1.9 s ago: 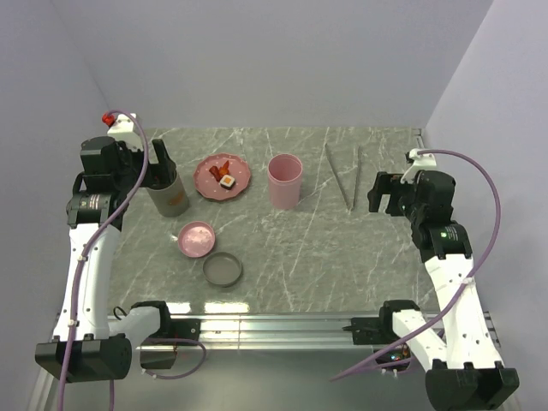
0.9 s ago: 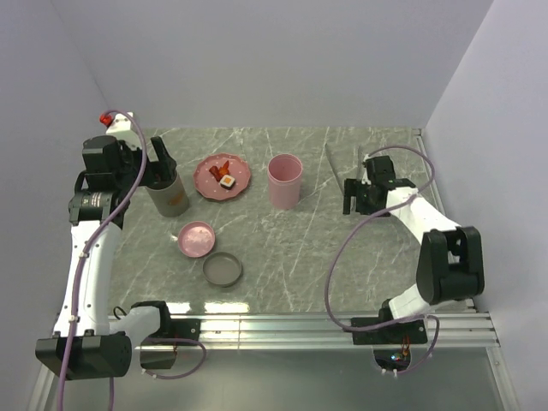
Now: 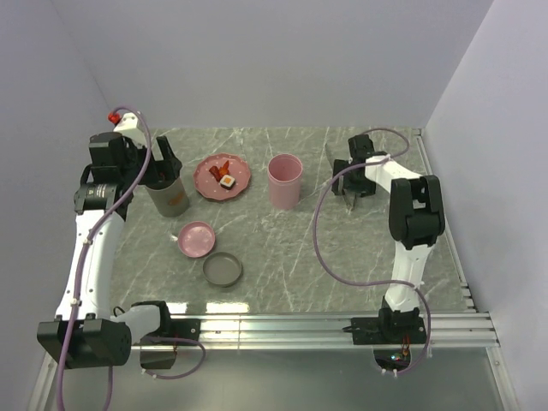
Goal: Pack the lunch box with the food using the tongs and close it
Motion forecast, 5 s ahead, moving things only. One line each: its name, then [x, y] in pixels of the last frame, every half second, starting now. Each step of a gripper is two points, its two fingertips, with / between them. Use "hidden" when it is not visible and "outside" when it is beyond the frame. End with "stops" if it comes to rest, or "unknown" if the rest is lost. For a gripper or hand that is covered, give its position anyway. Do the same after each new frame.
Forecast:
metal tongs: [345, 176] [345, 176] [345, 176] [345, 176] [349, 173] [366, 162] [359, 160] [314, 184] [280, 208] [272, 219] [272, 223]
robot's left gripper: [149, 166]/[180, 163] [151, 167]/[181, 164] [151, 168]/[182, 165] [152, 169]/[182, 165] [153, 170]/[183, 167] [159, 168]/[189, 168] [170, 159]/[197, 165] [195, 157]/[214, 184] [251, 187]/[250, 224] [260, 202]/[255, 228] [265, 210]/[262, 225]
robot's right gripper: [336, 193]/[361, 196] [335, 188]/[359, 189] [334, 181]/[358, 181] [334, 178]/[358, 179] [337, 178]/[356, 177] [359, 175]/[374, 174] [355, 164]/[369, 163] [309, 188]/[317, 185] [275, 221]/[281, 216] [267, 233]/[272, 228] [267, 236]/[271, 231]

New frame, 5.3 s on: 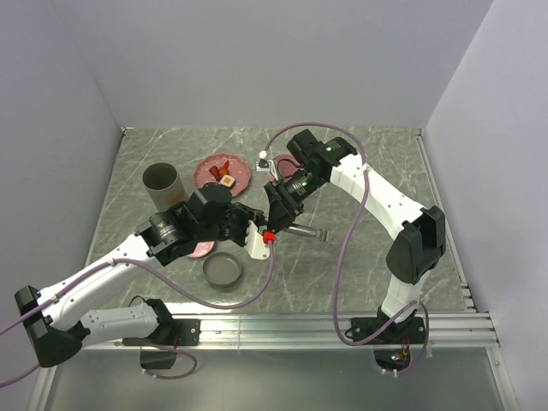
metal tongs: [274, 224] [275, 222] [281, 213] [274, 176] [249, 188] [249, 198] [250, 207] [250, 213] [248, 217] stops
robot's left gripper: [262, 212]/[261, 220] [259, 205]/[259, 215] [253, 179]/[261, 209] [193, 138]/[222, 156] [171, 144]/[197, 148] [182, 167]/[205, 181] [195, 186]/[205, 219] [216, 191]/[221, 225] [226, 192]/[229, 224] [228, 197]/[230, 223] [230, 208]/[230, 220]
robot's right gripper: [267, 236]/[271, 231] [268, 234]/[272, 230] [274, 224]/[279, 221] [272, 191]/[280, 184] [249, 201]/[259, 191] [248, 207]/[257, 197] [245, 223]/[251, 214] [239, 227]/[245, 219] [237, 231]/[242, 224] stops

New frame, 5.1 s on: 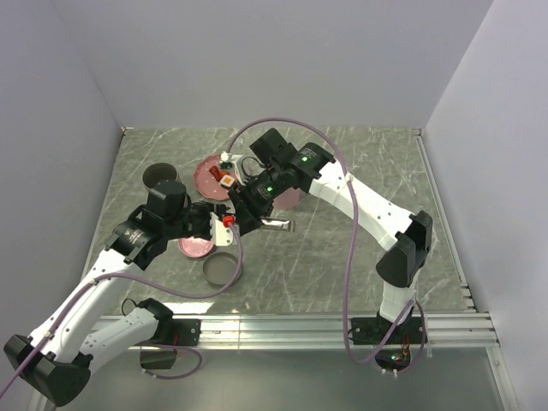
metal tongs: [247, 220] [248, 217] [248, 215] [248, 214] [248, 214] [250, 210] [249, 187] [245, 179] [242, 183] [241, 187] [242, 189]
robot's left gripper: [229, 208]/[229, 220] [229, 206]/[230, 217] [230, 202]/[231, 213] [229, 202]/[230, 213] [230, 204]/[231, 214] [231, 198]/[233, 216] [209, 165]/[230, 196] [175, 133]/[207, 146] [179, 142]/[207, 150] stops
robot's right gripper: [236, 236]/[242, 226] [244, 237]/[252, 226] [242, 232]/[249, 224] [242, 231]/[248, 223] [242, 230]/[248, 223] [243, 227]/[249, 222] [251, 205]/[259, 198] [249, 191]/[260, 182] [245, 195]/[257, 184] [245, 202]/[257, 191] [244, 200]/[257, 190]

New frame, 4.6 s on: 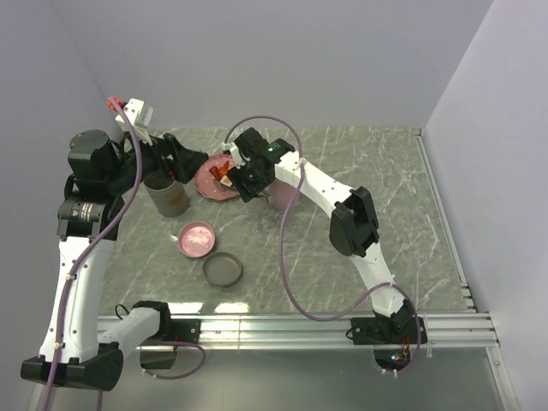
metal tongs: [241, 187] [243, 190] [243, 191] [240, 186] [243, 173] [283, 168] [306, 177] [309, 178] [287, 155] [242, 164] [232, 173]
sushi roll piece: [227, 182] [227, 182] [228, 180] [225, 178] [221, 159] [260, 149] [284, 159] hidden hidden hidden hidden
robot's left gripper: [179, 144]/[207, 154] [179, 145]/[207, 154] [180, 146]/[207, 155] [178, 146]/[206, 154] [177, 146]/[205, 152] [177, 146]/[205, 153] [176, 146]/[205, 153] [176, 146]/[205, 153] [176, 146]/[204, 152] [173, 142]/[200, 145] [170, 143]/[197, 144]
robot's right gripper: [245, 201]/[257, 191] [245, 202]/[258, 192] [247, 202]/[256, 195] [244, 198]/[253, 192] [245, 184]/[254, 178] [284, 178]/[293, 172] [308, 190]/[318, 184] [305, 191]/[319, 183] [287, 169]/[302, 160] [241, 177]/[253, 170] [230, 187]/[240, 181]

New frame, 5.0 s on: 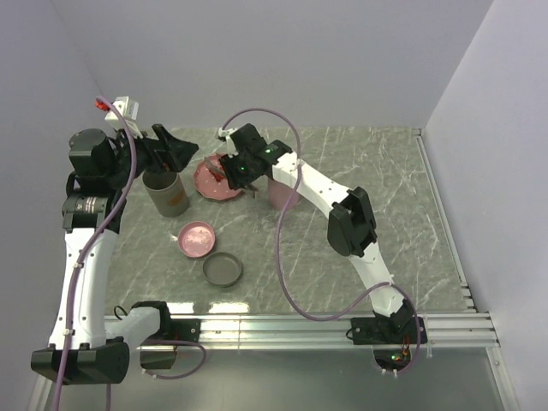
metal tongs: [231, 174] [230, 176] [228, 180] [226, 184] [228, 183] [231, 177] [233, 170] [229, 166] [202, 169] [189, 178] [184, 178]
dark red sausage piece: [215, 173] [215, 173] [213, 173] [212, 174] [213, 170] [215, 162] [215, 153] [206, 147] [171, 146] [159, 157] hidden
robot's left gripper: [170, 143]/[197, 145] [171, 146]/[197, 147] [169, 146]/[196, 147] [169, 147]/[195, 148] [169, 147]/[195, 148] [162, 147]/[188, 145] [156, 147]/[181, 141] [140, 149]/[163, 135] [122, 151]/[143, 133] [113, 150]/[133, 133] [112, 150]/[133, 134]
robot's right gripper: [230, 188]/[240, 182] [228, 189]/[238, 183] [227, 195]/[237, 189] [223, 199]/[232, 193] [229, 200]/[237, 194] [231, 188]/[240, 182] [234, 184]/[243, 178] [232, 177]/[241, 170] [203, 186]/[212, 176] [191, 195]/[199, 186] [186, 196]/[198, 183]

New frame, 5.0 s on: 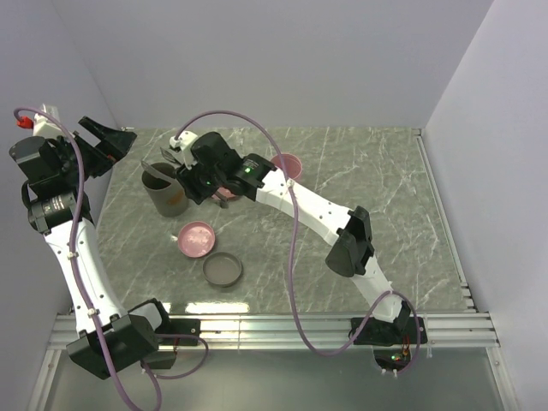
metal tongs: [184, 178] [238, 163] [245, 174] [241, 181] [239, 186] [238, 187] [237, 184] [240, 179] [224, 175] [196, 178] [192, 189]
orange shrimp-like food piece: hidden [224, 170] [224, 170] [224, 170] [224, 169] [224, 168] [222, 164] [220, 155] [197, 144] [163, 146] [162, 162]
robot's right gripper: [186, 196]/[198, 183] [235, 176]/[248, 169] [245, 187]/[257, 181] [236, 192]/[249, 186] [237, 199]/[249, 193] [239, 199]/[247, 195] [239, 197]/[246, 193] [240, 190]/[248, 186] [225, 191]/[233, 186] [197, 193]/[205, 186] [194, 203]/[201, 197]

